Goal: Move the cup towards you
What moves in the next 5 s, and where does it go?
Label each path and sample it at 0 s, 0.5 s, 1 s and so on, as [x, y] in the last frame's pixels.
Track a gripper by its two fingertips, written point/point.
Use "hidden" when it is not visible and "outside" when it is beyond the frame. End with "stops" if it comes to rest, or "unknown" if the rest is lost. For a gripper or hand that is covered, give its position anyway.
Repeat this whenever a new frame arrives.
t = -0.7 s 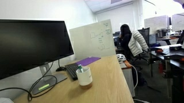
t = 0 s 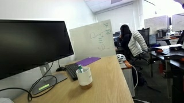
white cup with cork base: [85, 78] [85, 78] [85, 78] [85, 78] [85, 78] [85, 78] [85, 78] [85, 78] [85, 76] [85, 75] [91, 66]
green and white marker: [83, 74] [83, 74] [83, 74] [83, 74] [83, 74] [83, 74] [83, 74] [83, 74] [83, 73] [83, 72] [87, 64]
gripper: outside [113, 12]/[108, 7] [110, 33]/[100, 35] [108, 47]/[96, 51] [109, 50]/[97, 54] [103, 63]/[90, 66] [97, 67]/[84, 71] [95, 73]/[86, 76] [91, 75]/[89, 76] [91, 73]/[90, 73] [96, 64]/[95, 64]

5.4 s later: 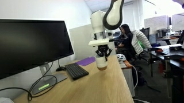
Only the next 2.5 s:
white cup with cork base: [101, 62] [112, 62] [113, 64] [114, 66] stops
gripper: [107, 61]/[105, 61] [118, 61]/[116, 61] [119, 63]/[118, 63] [120, 64]/[116, 63] [119, 60]/[108, 59] unknown

